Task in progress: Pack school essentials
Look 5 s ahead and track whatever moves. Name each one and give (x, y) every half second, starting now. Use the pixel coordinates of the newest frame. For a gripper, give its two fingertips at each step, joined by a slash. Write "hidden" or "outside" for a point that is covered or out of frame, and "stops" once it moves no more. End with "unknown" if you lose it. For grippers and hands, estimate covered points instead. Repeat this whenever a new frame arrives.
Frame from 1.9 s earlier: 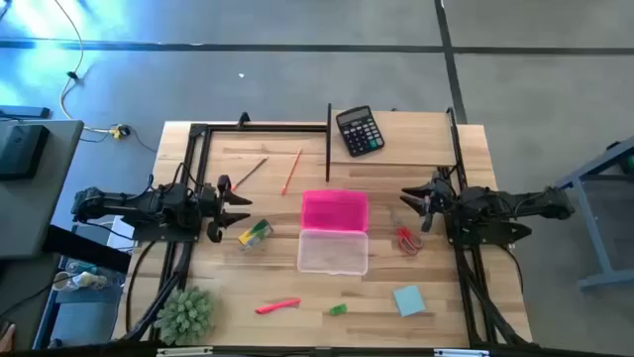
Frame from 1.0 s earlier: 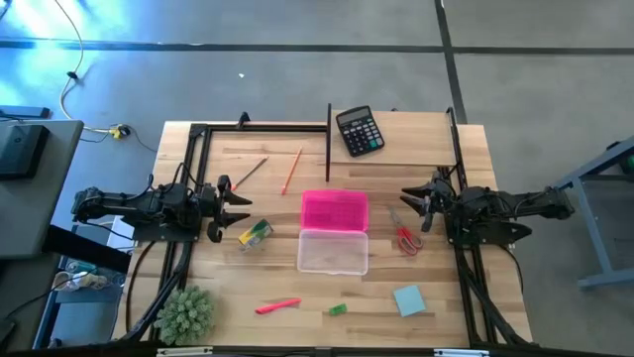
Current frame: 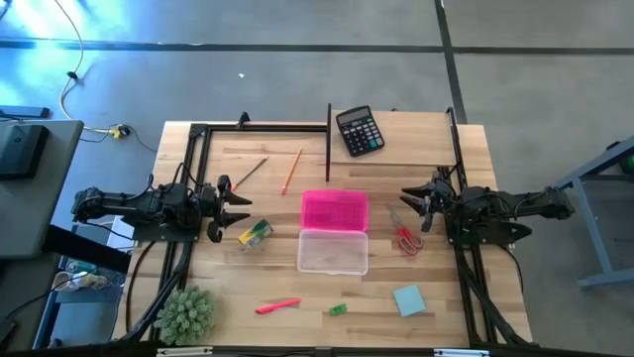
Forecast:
robot's left gripper: (252, 204)/(250, 215) (252, 204)/(250, 215) (252, 204)/(250, 215) (245, 178)/(248, 187) (234, 152)/(241, 158) (232, 165)/(241, 170) (228, 178)/(236, 182) (228, 185)/(237, 190) (231, 187)/(239, 193) stops

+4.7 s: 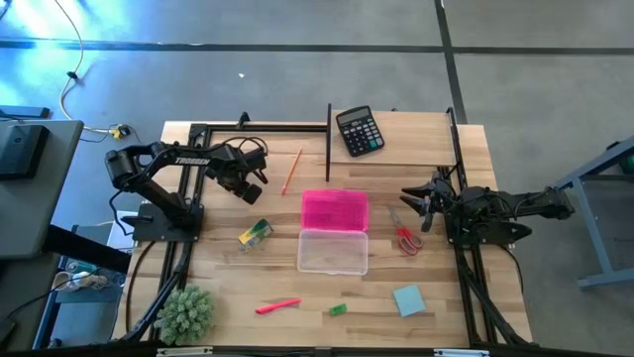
grey pencil with orange eraser: (250, 174) hidden hidden hidden (286, 183) (314, 208) (329, 230) (332, 241) (332, 244) stops
robot's left gripper: (232, 188)/(236, 192) (234, 190)/(235, 190) (235, 186)/(236, 187) (242, 183)/(243, 184) (272, 200)/(272, 201) (296, 218)/(297, 219) (309, 244)/(309, 245) (308, 248)/(308, 249) (307, 244)/(307, 246) (306, 240)/(306, 247) (306, 229)/(306, 237)

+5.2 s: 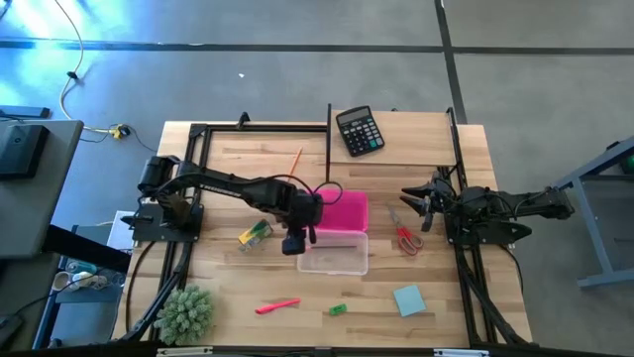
red-handled scissors: (405, 233) (405, 233) (405, 233) (405, 233) (405, 233) (405, 233) (404, 233) (403, 233) (403, 233) (400, 227) (358, 226)
robot's left gripper: (305, 228)/(304, 236) (294, 232)/(294, 240) (296, 240)/(296, 248) (298, 240)/(298, 248) (298, 240)/(298, 248) (297, 240)/(298, 248) (297, 240)/(298, 248) (298, 240)/(298, 248) (297, 240)/(298, 248) (297, 240)/(298, 248) (284, 240)/(285, 249)
robot's right gripper: (400, 197)/(401, 191) (400, 195)/(402, 190) (404, 213)/(404, 204) (401, 237)/(403, 230) (402, 254)/(406, 247) (405, 255)/(410, 248) (405, 256)/(410, 249) (406, 255)/(410, 250) (408, 252)/(408, 251) (400, 244)/(400, 243) (360, 244)/(360, 243)

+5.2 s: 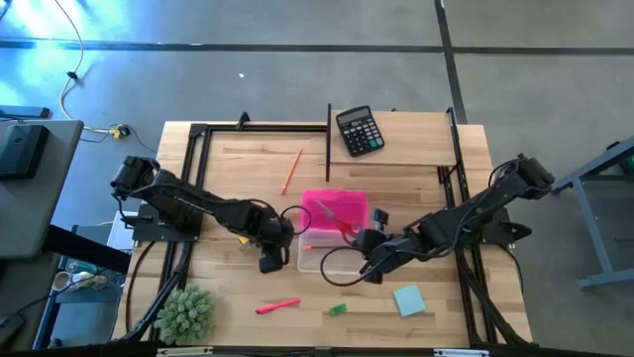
red-handled scissors: (342, 225) (336, 245) (336, 249) stops
robot's left gripper: (278, 243)/(279, 251) (267, 244)/(269, 252) (268, 244)/(270, 252) (268, 244)/(270, 252) (269, 267)/(271, 275) (264, 292)/(265, 301) (265, 298)/(266, 308) (265, 308)/(266, 317) stops
robot's right gripper: (351, 247)/(352, 246) (349, 266)/(349, 265) (350, 270)/(350, 269) (350, 271)/(351, 263) (353, 250)/(354, 241) (353, 231)/(355, 223) stops

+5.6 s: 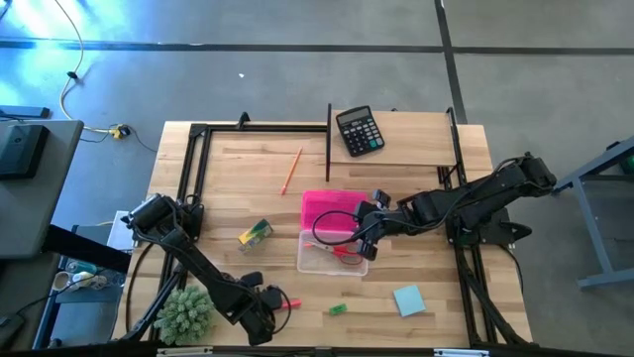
pink highlighter: (278, 305) (296, 286) (323, 247) (324, 251) (326, 250) (326, 254) stops
robot's left gripper: (268, 309)/(268, 312) (288, 286)/(288, 288) (320, 248)/(319, 251) (315, 252)/(315, 254) (314, 251)/(314, 255) (313, 247)/(313, 256) (302, 247)/(301, 255) (284, 256)/(285, 264) (275, 253)/(276, 261) (266, 237)/(267, 246) (265, 236)/(266, 244)
robot's right gripper: (352, 231)/(355, 223) (354, 226)/(357, 218) (361, 205)/(364, 198) (362, 201)/(366, 193) (364, 200)/(368, 193) (364, 207)/(368, 199) (361, 232)/(363, 223) (346, 255)/(346, 246) (337, 265)/(336, 255) (337, 290)/(336, 281) (338, 312)/(337, 300)

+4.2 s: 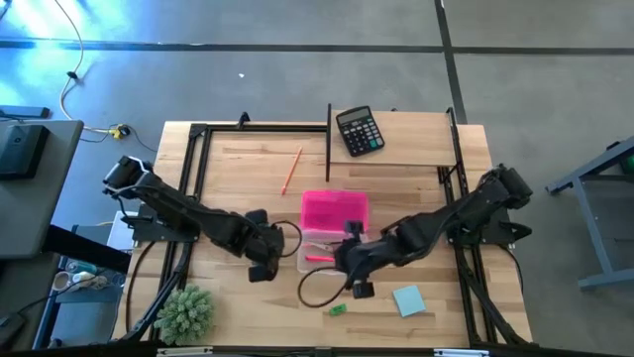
robot's left gripper: (271, 244)/(272, 252) (264, 236)/(265, 244) (265, 236)/(266, 244) (265, 236)/(266, 244) (266, 236)/(266, 244) (265, 236)/(266, 245) (265, 237)/(266, 245) (265, 237)/(265, 245) (254, 234)/(255, 242) (248, 217)/(249, 225) (247, 202)/(248, 210)
robot's right gripper: (338, 271)/(337, 261) (338, 297)/(337, 288) (339, 318)/(337, 302) (340, 318)/(338, 303) (342, 316)/(340, 302) (345, 312)/(344, 304) (347, 309)/(347, 305) (346, 309)/(345, 305) (335, 296)/(335, 292) (323, 258)/(324, 255) (320, 256)/(321, 253)

